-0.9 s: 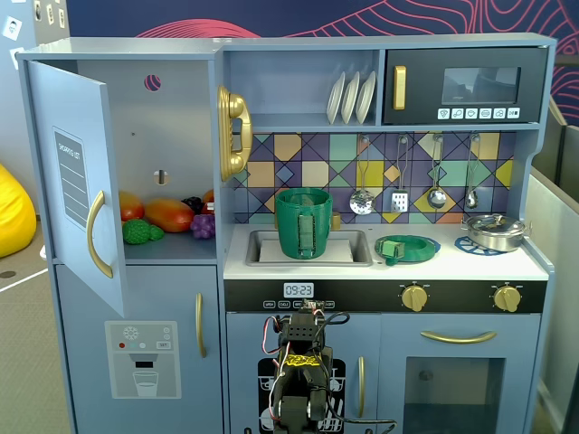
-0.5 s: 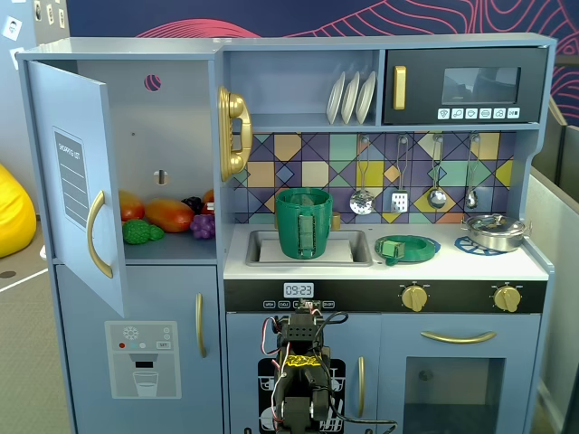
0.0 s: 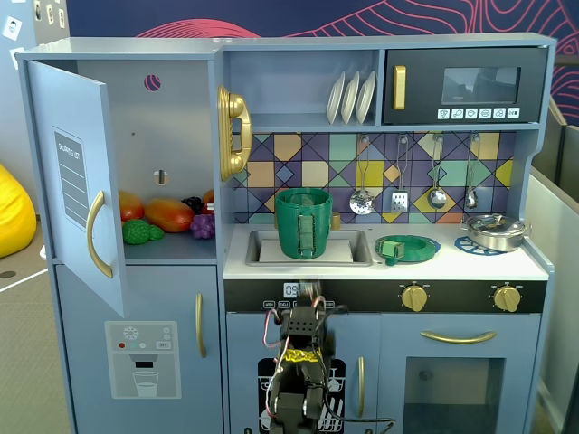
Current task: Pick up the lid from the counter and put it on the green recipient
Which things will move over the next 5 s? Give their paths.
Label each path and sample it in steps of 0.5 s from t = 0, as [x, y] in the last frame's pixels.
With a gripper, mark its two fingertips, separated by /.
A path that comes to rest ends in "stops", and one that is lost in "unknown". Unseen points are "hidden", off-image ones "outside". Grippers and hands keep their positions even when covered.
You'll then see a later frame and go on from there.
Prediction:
green round lid: [405, 249] [405, 249] [405, 249] [405, 249] [405, 249] [405, 249] [402, 249] [402, 244] [386, 192] [332, 171] [307, 171]
black robot gripper: [306, 325]/[314, 325] [340, 259]/[351, 260] [362, 253]/[382, 255] [380, 248]/[405, 251] [386, 246]/[410, 249] [384, 246]/[405, 249] [381, 247]/[401, 250] [379, 243]/[398, 246] [367, 195]/[386, 198] [322, 174]/[341, 175] [301, 174]/[321, 175]

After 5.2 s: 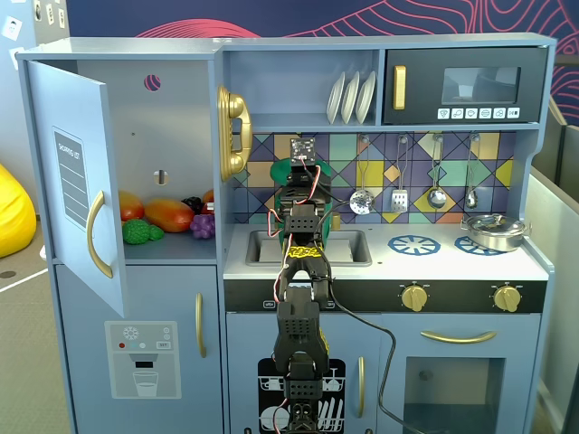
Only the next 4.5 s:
green round lid: [301, 173] [301, 186] [301, 194] stops
black robot gripper: [296, 175]/[316, 175] [298, 187]/[318, 188] [297, 195]/[317, 196] [292, 193]/[320, 195] [283, 189]/[322, 192] [289, 223]/[319, 225] [306, 295]/[318, 296] [305, 316]/[315, 316] [304, 337]/[313, 337] [303, 349]/[311, 349]

